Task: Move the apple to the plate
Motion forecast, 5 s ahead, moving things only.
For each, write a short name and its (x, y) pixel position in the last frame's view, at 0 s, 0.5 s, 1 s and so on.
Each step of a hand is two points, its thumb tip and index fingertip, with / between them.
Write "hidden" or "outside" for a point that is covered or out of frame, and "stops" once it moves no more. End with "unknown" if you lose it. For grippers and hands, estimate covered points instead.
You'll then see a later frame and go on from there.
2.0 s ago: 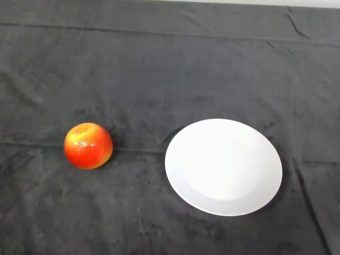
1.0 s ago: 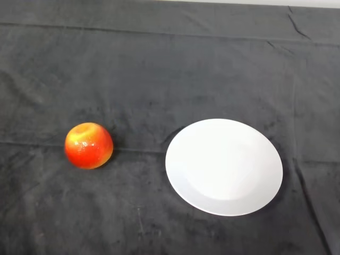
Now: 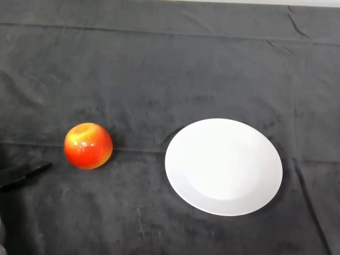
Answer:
red and yellow apple: (88, 146) (93, 145) (101, 146) (103, 146) (118, 150) (122, 151) (127, 148) (135, 143) (157, 132) (187, 135) (211, 148)
black robot hand: (52, 164)/(0, 108) (84, 167)/(1, 110) (110, 175)/(38, 91) (129, 175)/(72, 86) (145, 173)/(131, 113) (147, 175)/(141, 122) (151, 172)/(147, 120) (157, 168)/(155, 114) (180, 158)/(177, 103) (207, 164)/(212, 107) (227, 180)/(242, 123)

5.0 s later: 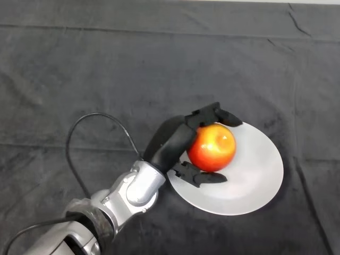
red and yellow apple: (211, 148) (221, 158) (231, 151) (249, 134) (216, 127) (249, 128) (234, 131) (228, 133) (239, 128) (226, 134) (232, 129)
black robot hand: (227, 180)/(242, 123) (235, 191)/(254, 135) (234, 199)/(245, 99) (216, 199)/(225, 84) (174, 164)/(156, 46) (142, 158)/(98, 43) (104, 155)/(30, 50) (47, 152)/(0, 66) (11, 158)/(0, 90) outside outside

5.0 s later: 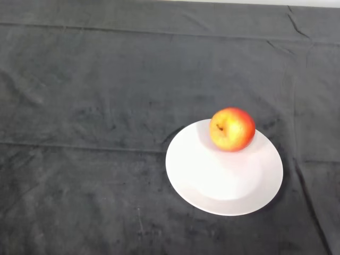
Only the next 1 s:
red and yellow apple: (232, 129) (224, 129) (234, 132)

